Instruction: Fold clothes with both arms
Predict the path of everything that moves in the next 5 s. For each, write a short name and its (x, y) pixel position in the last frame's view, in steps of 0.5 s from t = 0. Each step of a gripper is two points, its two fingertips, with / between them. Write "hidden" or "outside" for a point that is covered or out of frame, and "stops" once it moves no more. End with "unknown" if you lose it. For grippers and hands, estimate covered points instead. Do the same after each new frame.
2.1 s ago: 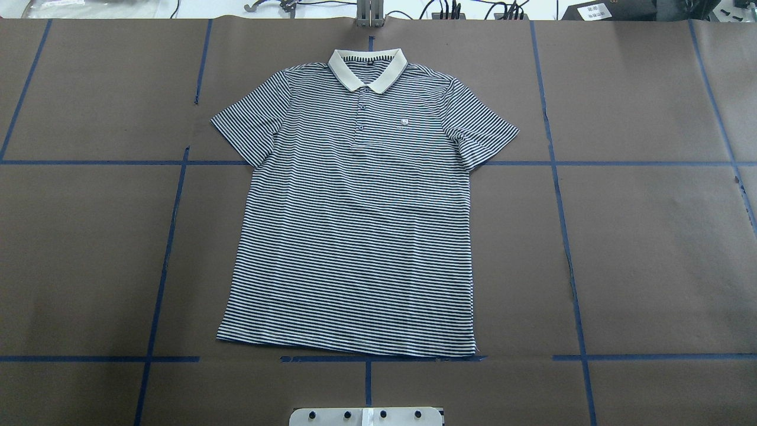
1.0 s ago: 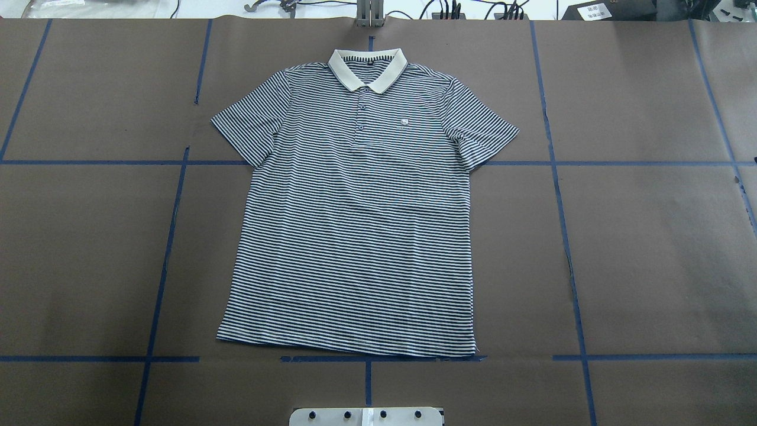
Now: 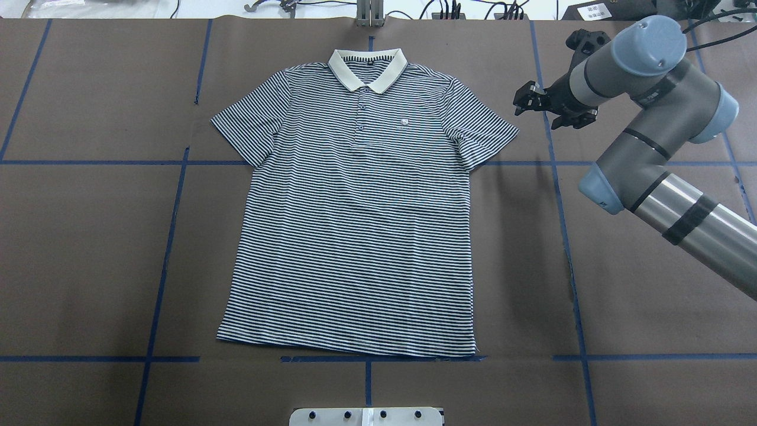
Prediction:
robot's left gripper: outside outside outside outside outside outside outside outside outside outside (98, 132)/(139, 130)
robot's right gripper: (518, 112)/(552, 125) (501, 116)/(532, 128) (500, 122)/(526, 131) (504, 126)/(519, 132) (501, 129)/(501, 129) (455, 125)/(455, 125) (431, 108)/(431, 108) (432, 107)/(432, 107) (419, 106)/(436, 113) (408, 97)/(445, 113) (471, 103)/(507, 122)

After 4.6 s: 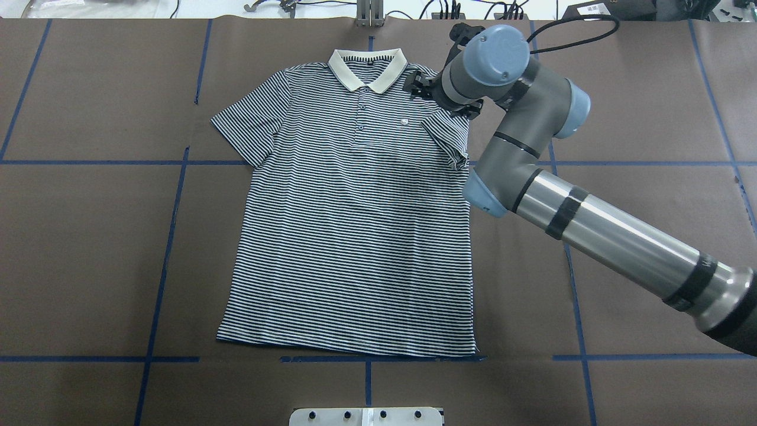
robot's left gripper: outside (120, 135)/(161, 131) (192, 127)/(226, 123) (200, 127)/(227, 124) (209, 125)/(230, 123) (211, 122)/(227, 121) (208, 118)/(224, 117) (209, 119)/(225, 118) (210, 120)/(226, 119) (213, 123)/(226, 122) (231, 115)/(232, 115)
robot's right gripper: (418, 97)/(455, 114) (477, 106)/(513, 124) (491, 114)/(527, 130) stops

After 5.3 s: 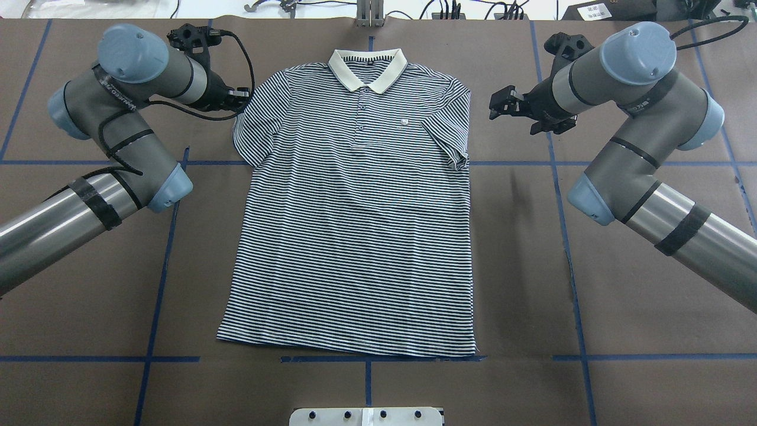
robot's left gripper: (243, 110)/(243, 110) (283, 111)/(284, 111) (292, 110)/(293, 110) (295, 112)/(297, 112) (283, 116)/(314, 111) (258, 140)/(293, 133) (250, 148)/(285, 142) stops
robot's right gripper: (491, 116)/(529, 130) (492, 117)/(529, 131) (493, 118)/(530, 132) (490, 117)/(527, 131) (467, 124)/(504, 141) (426, 200)/(465, 220) (425, 288)/(462, 313) (444, 319)/(474, 341) (451, 330)/(476, 350) (458, 334)/(481, 352) (469, 345)/(472, 347)

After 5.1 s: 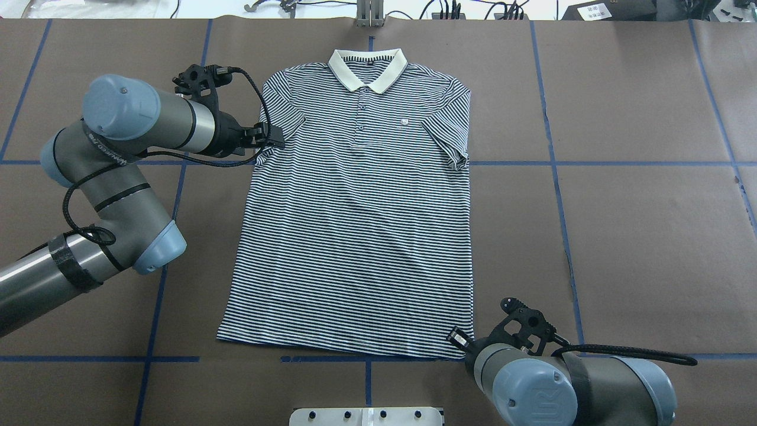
striped polo shirt: (357, 211) (357, 211) (357, 211) (357, 211) (357, 211) (357, 211) (357, 211) (357, 211) (363, 222) (368, 233) (367, 219)
robot's left gripper: (247, 150)/(283, 144) (250, 184)/(286, 173) (222, 260)/(260, 247) (211, 319)/(251, 305) (209, 332)/(246, 320) (212, 335)/(242, 324) (215, 335)/(240, 326) (227, 332)/(231, 330) (233, 336)/(234, 336) (235, 374)/(236, 374) (249, 322)/(250, 322)
robot's right gripper: (469, 346)/(469, 347) (463, 345)/(464, 346) (464, 345)/(465, 345) (465, 344)/(466, 345) (465, 344)/(466, 345) (465, 345)/(466, 345) (467, 345)/(468, 345) (468, 344)/(468, 345) (479, 347)/(480, 347) (505, 354)/(506, 355) (494, 299)/(495, 299)

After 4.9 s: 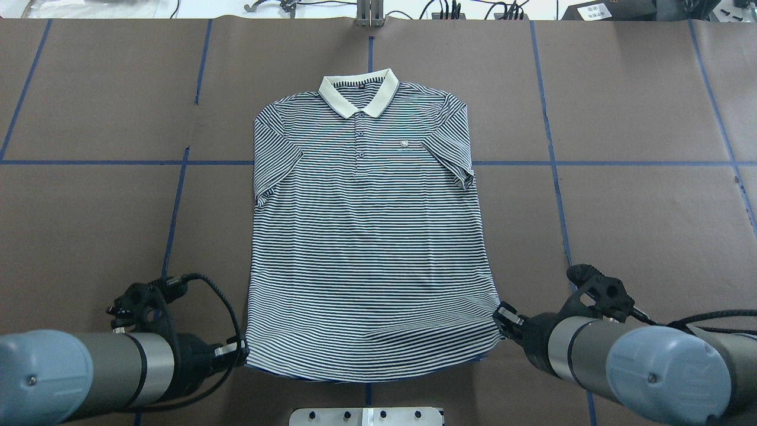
striped polo shirt: (368, 231) (366, 189) (363, 166) (363, 160) stops
robot's left gripper: (244, 354)/(245, 354) (246, 225)/(246, 225) (236, 142)/(236, 142) (243, 122)/(244, 122) (245, 117)/(245, 117) (247, 118)/(247, 118) (251, 119)/(251, 119) stops
robot's right gripper: (502, 324)/(503, 325) (480, 222)/(481, 223) (479, 144)/(480, 145) (470, 117)/(471, 117) (465, 112)/(466, 113) (467, 117)/(468, 117) (469, 119)/(469, 119) (468, 119)/(468, 119) (465, 115)/(466, 115) (467, 109)/(468, 110) (466, 106)/(467, 106)

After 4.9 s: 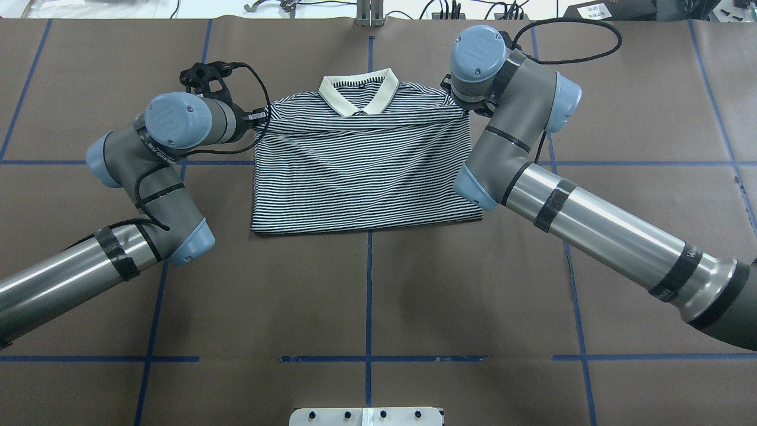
striped polo shirt: (363, 155) (363, 155) (363, 155) (363, 155) (363, 155) (363, 155) (363, 155) (363, 155) (363, 155) (372, 170) (402, 227)
robot's left gripper: (252, 124)/(252, 124) (251, 124)/(252, 124) (242, 126)/(263, 120) (247, 118)/(268, 112) (242, 118)/(264, 112) (242, 118)/(263, 111) (242, 118)/(263, 111) (242, 117)/(263, 111) (241, 117)/(262, 111) (242, 116)/(263, 110) (246, 112)/(268, 106)
robot's right gripper: (467, 107)/(468, 107) (464, 105)/(465, 105) (452, 97)/(470, 109) (448, 105)/(482, 128) (466, 162)/(500, 187) (461, 187)/(490, 210) (466, 194)/(486, 210) (473, 199)/(483, 207) (478, 205)/(478, 205) (488, 234)/(488, 234) (499, 329)/(499, 329)

